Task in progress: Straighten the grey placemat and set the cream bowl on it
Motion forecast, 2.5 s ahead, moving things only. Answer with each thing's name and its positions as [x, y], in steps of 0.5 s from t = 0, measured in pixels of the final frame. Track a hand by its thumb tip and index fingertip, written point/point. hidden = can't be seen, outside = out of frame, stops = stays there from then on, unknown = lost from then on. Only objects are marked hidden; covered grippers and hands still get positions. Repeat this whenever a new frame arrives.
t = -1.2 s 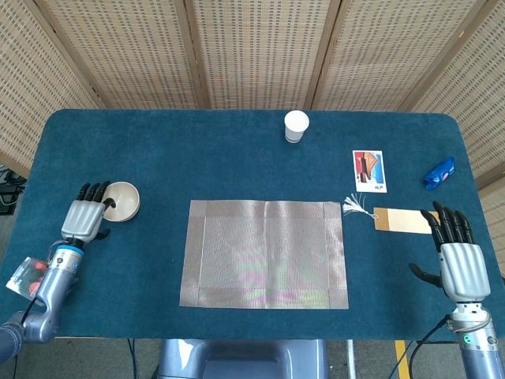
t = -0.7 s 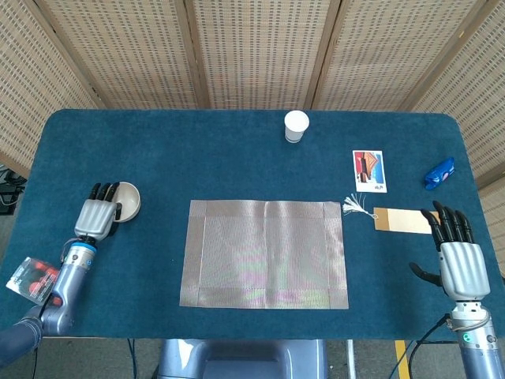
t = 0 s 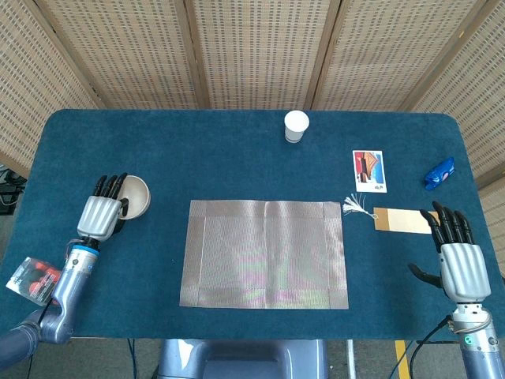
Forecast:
cream bowl: [130, 197] [175, 205] [241, 230] [265, 244] stops
left robot hand: [125, 200]/[125, 174] [171, 208]/[177, 179] [237, 231]/[247, 205] [260, 244]/[271, 220] [238, 256]/[263, 224] [148, 241]/[159, 190]
right robot hand: [410, 265]/[421, 211] [411, 265]/[425, 209] [413, 264]/[427, 208] [420, 261]/[438, 204] [418, 261]/[436, 205] [413, 265]/[425, 209]

